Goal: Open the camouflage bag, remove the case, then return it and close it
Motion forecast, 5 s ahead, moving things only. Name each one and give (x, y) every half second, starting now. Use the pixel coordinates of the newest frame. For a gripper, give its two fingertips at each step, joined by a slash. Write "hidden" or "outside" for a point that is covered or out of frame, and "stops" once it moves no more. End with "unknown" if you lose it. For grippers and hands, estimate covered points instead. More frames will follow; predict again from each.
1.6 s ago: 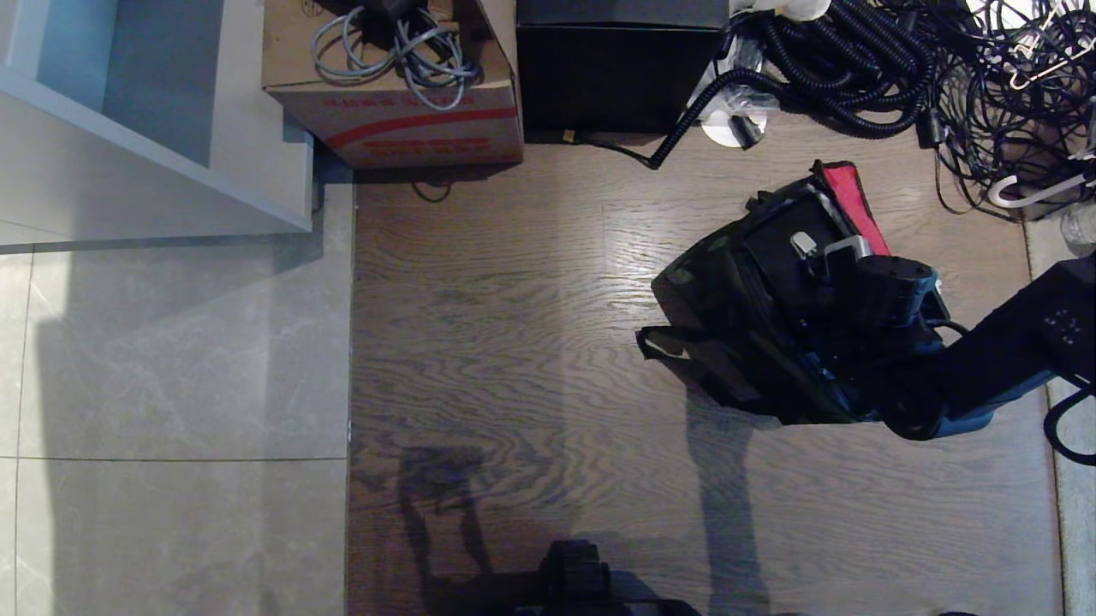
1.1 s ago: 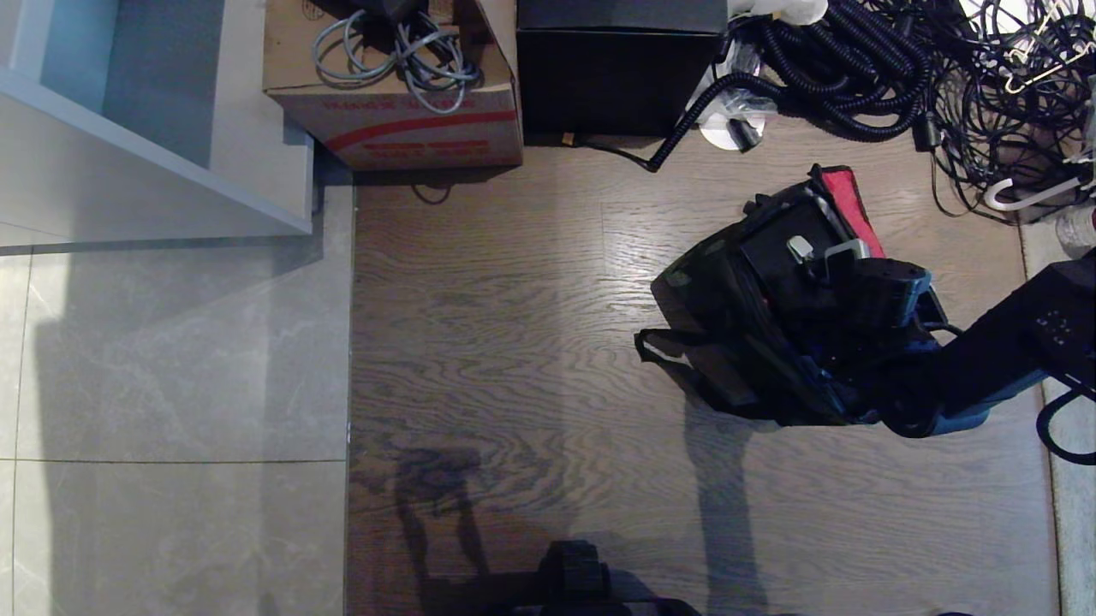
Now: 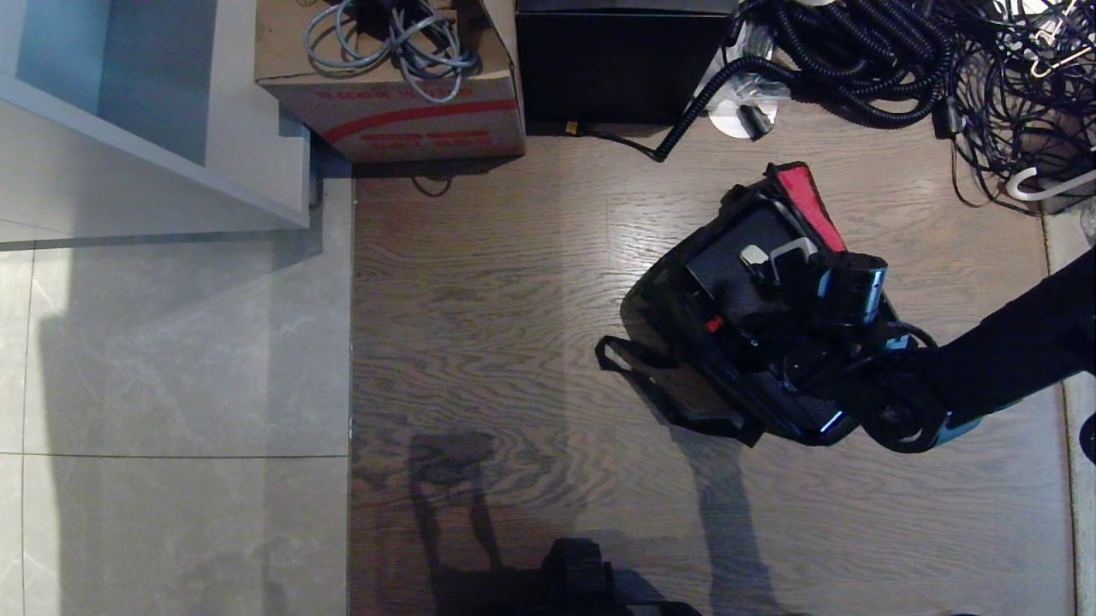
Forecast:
camouflage bag with red-lined flap: (759, 310) (762, 299) (764, 289) (767, 279) (767, 279) (764, 279) (722, 279) (646, 312) stops
black case with handle: (783, 311) (815, 279) (848, 247) (884, 215) (963, 187) (978, 226) (902, 260) (849, 302) (870, 302) (854, 313) (851, 315)
robot's right gripper: (849, 301)/(860, 298) (888, 253)/(902, 249) (931, 222)/(948, 217) (1012, 166)/(1034, 160) outside outside (993, 244)/(1007, 242) (930, 286)/(943, 283) (938, 300)/(967, 295) (850, 371)/(922, 352) (912, 436)/(981, 416)

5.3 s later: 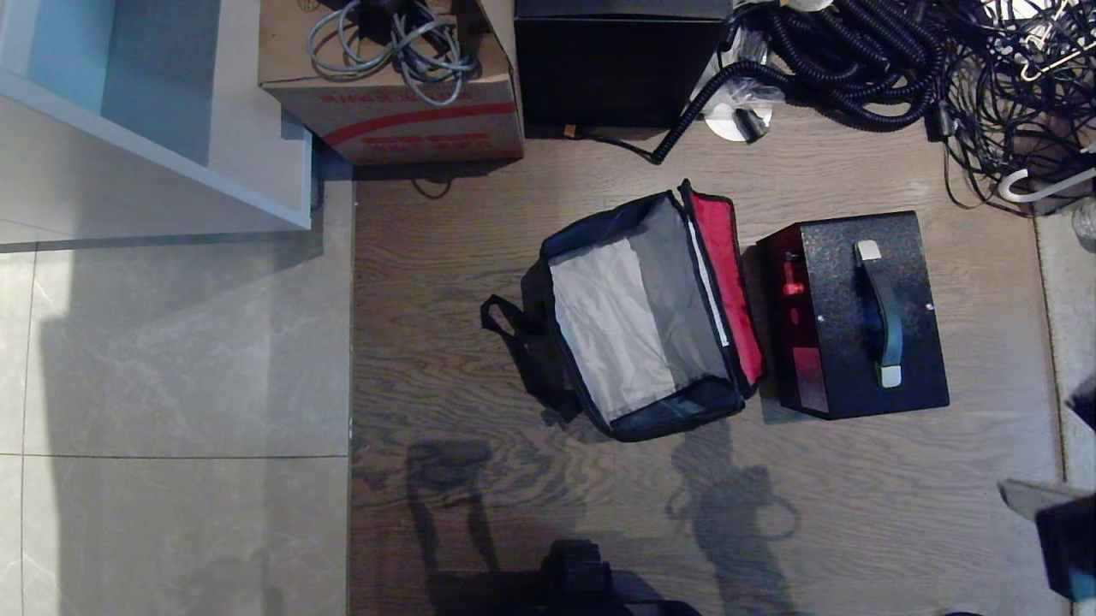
camouflage bag with red-lined flap: (641, 315) (641, 315) (641, 315) (641, 315) (641, 315) (641, 315) (638, 325) (634, 344) (632, 356) stops
black case with handle: (851, 315) (851, 315) (851, 315) (851, 315) (851, 315) (851, 315) (840, 325) (822, 344) (812, 356) stops
robot's right gripper: (1010, 495)/(1020, 492) outside outside outside outside stops

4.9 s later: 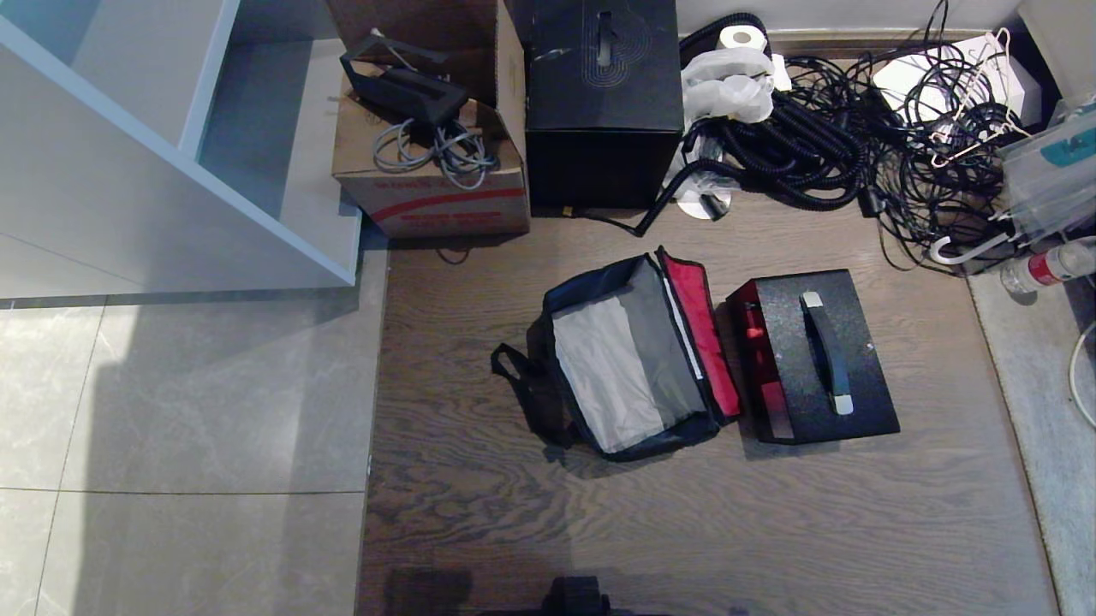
robot's right gripper: outside outside outside (871, 332)/(872, 332) (822, 344)/(863, 333) (811, 363)/(876, 346) (821, 353)/(897, 327) (832, 339)/(912, 314) (816, 347)/(888, 319) (829, 354)/(897, 326) (869, 349)/(944, 323)

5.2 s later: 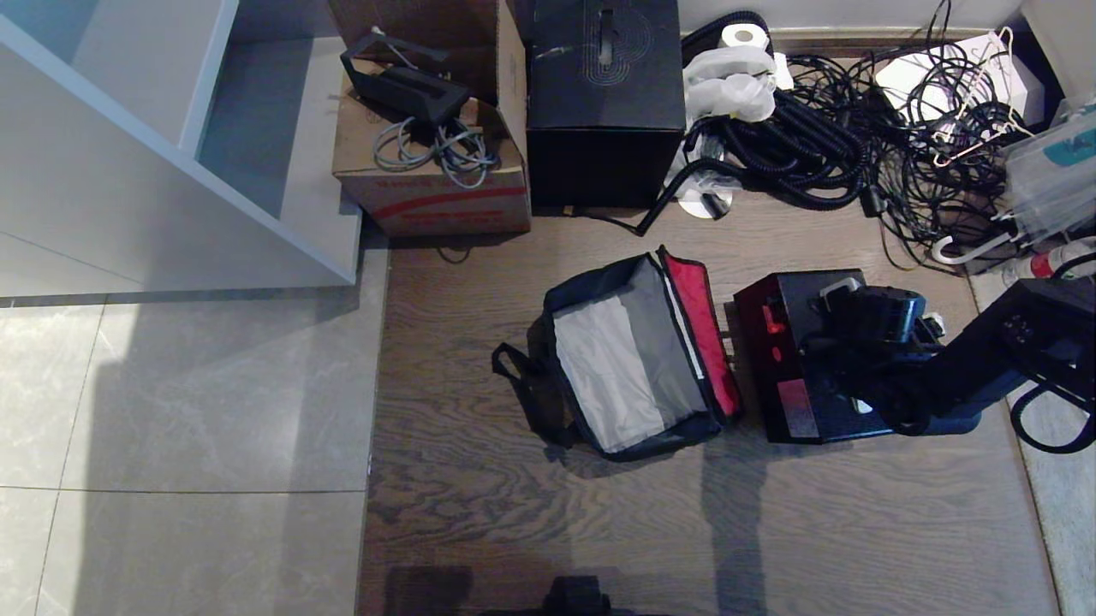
black case with handle: (820, 356) (824, 355) (825, 349) (824, 342) (824, 335) (824, 334) (823, 333) (823, 332) (822, 330) (844, 318) (870, 315)
robot's right gripper: (875, 356)/(946, 331) (888, 348)/(911, 340) (896, 340)/(904, 337) (891, 310)/(898, 306) (865, 323)/(898, 307) (856, 316)/(907, 293) (863, 301)/(917, 277) (872, 307)/(893, 298) (873, 294)/(880, 291) (907, 271)/(915, 267) (932, 272)/(942, 268)

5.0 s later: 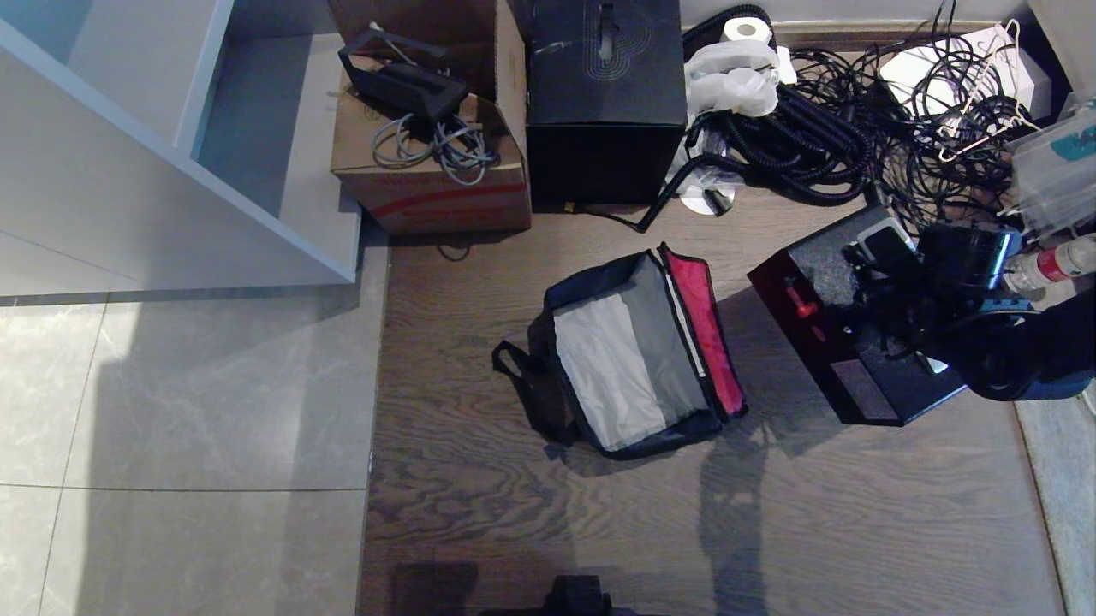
black case with handle: (870, 315) (859, 313) (822, 303) (795, 303) (774, 309) (748, 317) (728, 319) (709, 321) (688, 325) (667, 333) (647, 344)
robot's right gripper: (932, 272)/(942, 268) (922, 266)/(934, 262) (884, 251)/(896, 246) (847, 252)/(859, 247) (821, 258)/(833, 253) (793, 263)/(805, 258) (770, 267)/(781, 261) (750, 270)/(761, 264) (725, 274)/(735, 269) (698, 284)/(708, 279) (676, 296)/(686, 291)

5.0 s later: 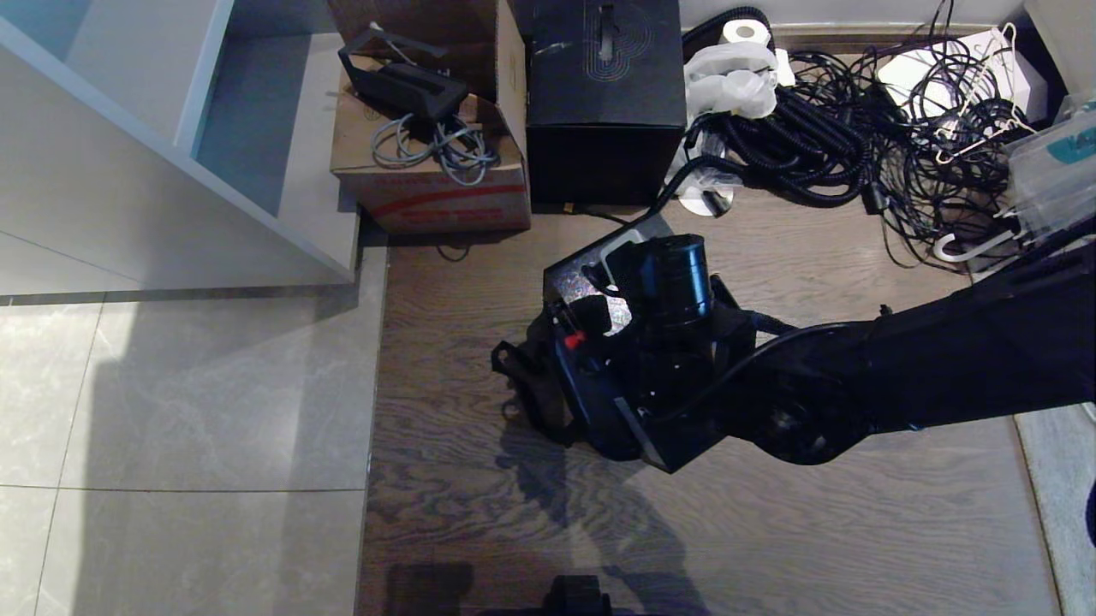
robot's right gripper: (676, 296)/(686, 291) (665, 317)/(674, 312) (662, 324)/(671, 320) (675, 320)/(683, 316) (660, 316)/(668, 312) (656, 313)/(664, 309) (656, 303)/(665, 299) (647, 308)/(655, 304) (649, 312)/(658, 309) (664, 306)/(673, 303) (676, 287)/(686, 284)

